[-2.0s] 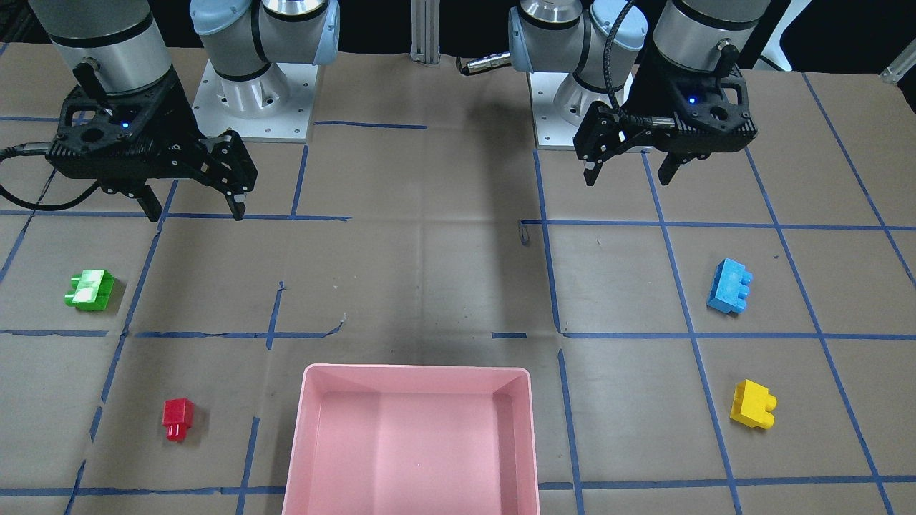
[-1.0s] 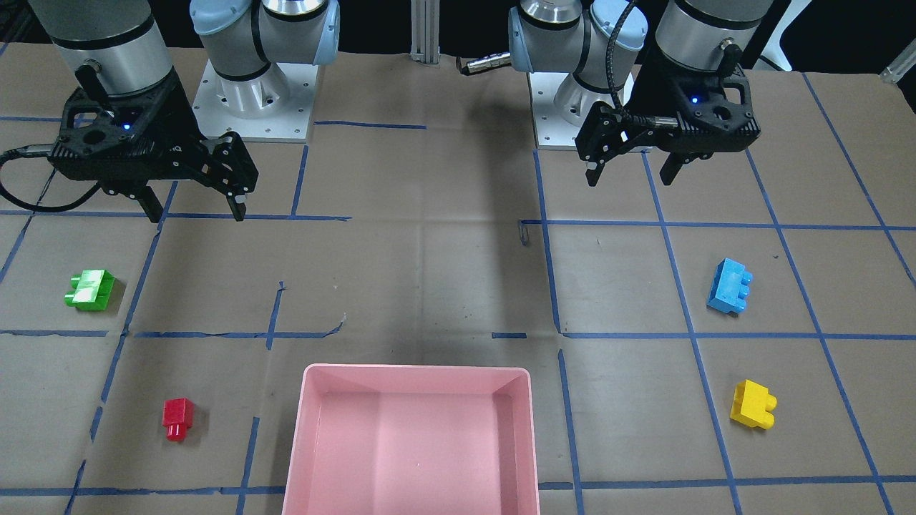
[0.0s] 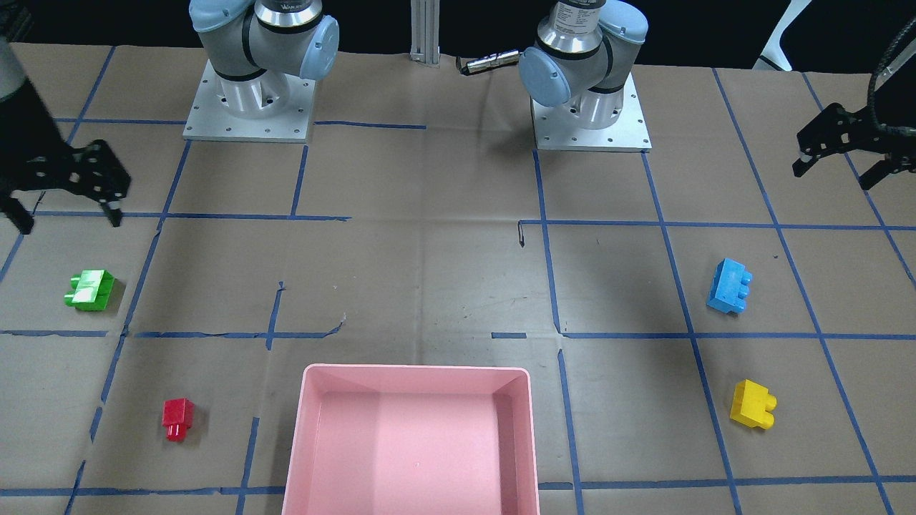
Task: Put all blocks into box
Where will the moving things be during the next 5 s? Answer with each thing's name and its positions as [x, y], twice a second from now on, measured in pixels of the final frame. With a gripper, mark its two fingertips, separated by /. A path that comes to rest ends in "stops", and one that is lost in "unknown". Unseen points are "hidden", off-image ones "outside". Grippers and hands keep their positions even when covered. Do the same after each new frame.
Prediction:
green block: [90, 290] [90, 290] [89, 291] [85, 291] [82, 291] [72, 290] [47, 280] [21, 270] [179, 305] [371, 409] [404, 461]
blue block: [730, 286] [730, 286] [730, 287] [730, 288] [730, 289] [730, 291] [732, 291] [734, 292] [768, 289] [834, 287] [814, 320]
robot's left gripper: [852, 188]/[790, 176] [852, 198]/[794, 176] [822, 241]/[769, 214] [800, 289]/[752, 264] [762, 308]/[717, 288] [747, 309]/[704, 289] [744, 306]/[707, 288] [743, 304]/[714, 291] [782, 304]/[749, 291] [850, 308]/[811, 298] [821, 362]/[780, 357]
robot's right gripper: [121, 226]/[41, 232] [60, 245]/outside [95, 275]/[40, 278] [106, 286]/[56, 287] [111, 285]/[64, 285] [102, 283]/[70, 282] [40, 265]/[37, 265] [23, 263]/[19, 263] [209, 314]/[205, 316] [364, 403]/[359, 407] [390, 408]/[339, 453]

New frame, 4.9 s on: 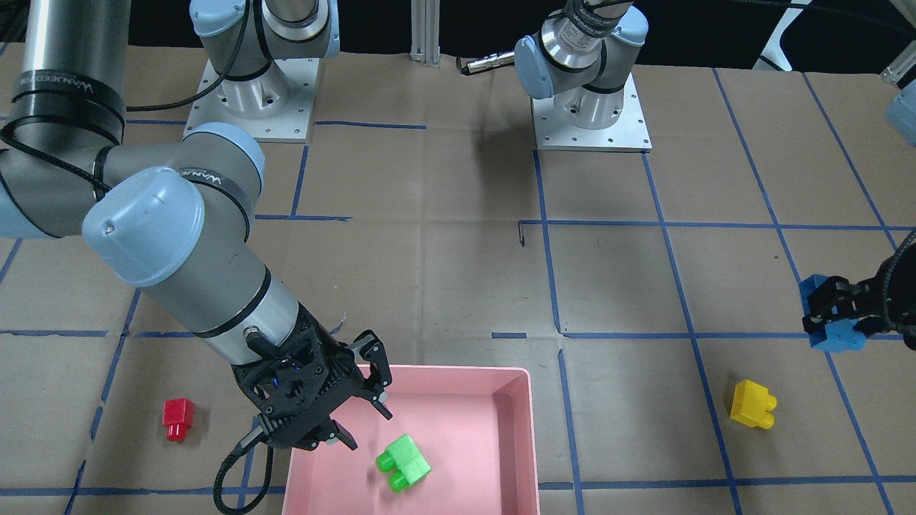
green block: [404, 462] [406, 456] [409, 451] stops
blue block: [832, 313] [707, 360] [583, 408] [458, 455] [458, 459] [465, 460] stops
red block: [178, 419] [178, 419] [178, 419] [178, 419] [179, 420] [180, 420] [176, 420] [176, 425] [264, 454] [352, 483] [400, 501]
robot's left gripper: [830, 353]/[789, 347] [705, 437]/[662, 441] [531, 462]/[489, 472] [489, 458]/[433, 470] [546, 444]/[478, 458] [741, 410]/[671, 415] [860, 394]/[791, 377] [853, 425]/[791, 395] [790, 430]/[738, 404] [776, 420]/[726, 395] [771, 411]/[734, 393]
robot's right gripper: [389, 411]/[345, 449] [267, 402]/[190, 441] [187, 383]/[112, 395] [202, 381]/[140, 385] [206, 397]/[147, 401] [212, 410]/[157, 415] [202, 410]/[171, 413] [174, 406]/[148, 408] [267, 400]/[239, 409] [403, 468]/[378, 484] [425, 461]/[362, 502]

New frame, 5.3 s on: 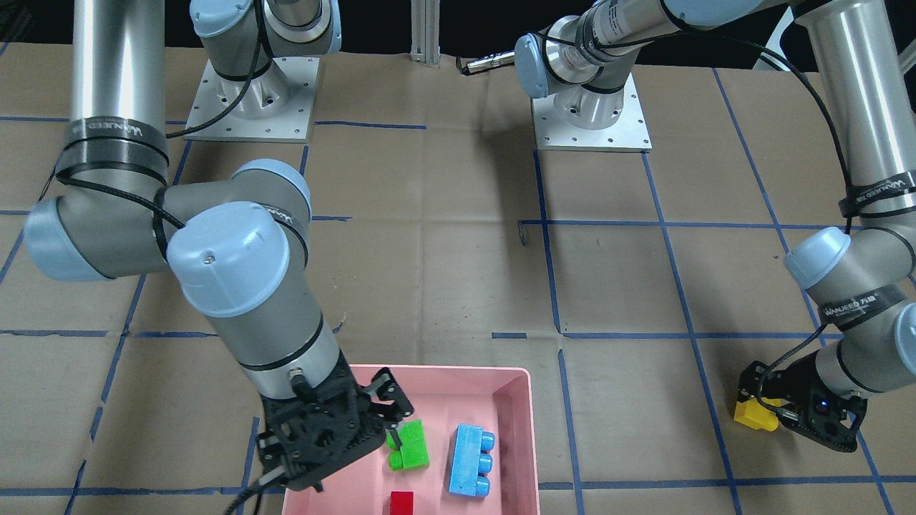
yellow block: [757, 409] [758, 413] [759, 418] [725, 428] [601, 456] [476, 484] [495, 493] stops
robot's left gripper: [773, 412]/[740, 396] [793, 415]/[758, 399] [838, 408]/[796, 395] [743, 423]/[700, 423] [566, 450]/[524, 462] [489, 466]/[447, 481] [517, 457]/[452, 477] [626, 383]/[553, 393] [660, 271]/[585, 267] [675, 207]/[604, 199] [668, 196]/[599, 190]
robot's right gripper: [393, 442]/[324, 482] [285, 306]/[207, 330] [276, 186]/[198, 194] [279, 137]/[206, 143] [282, 134]/[214, 139] stops

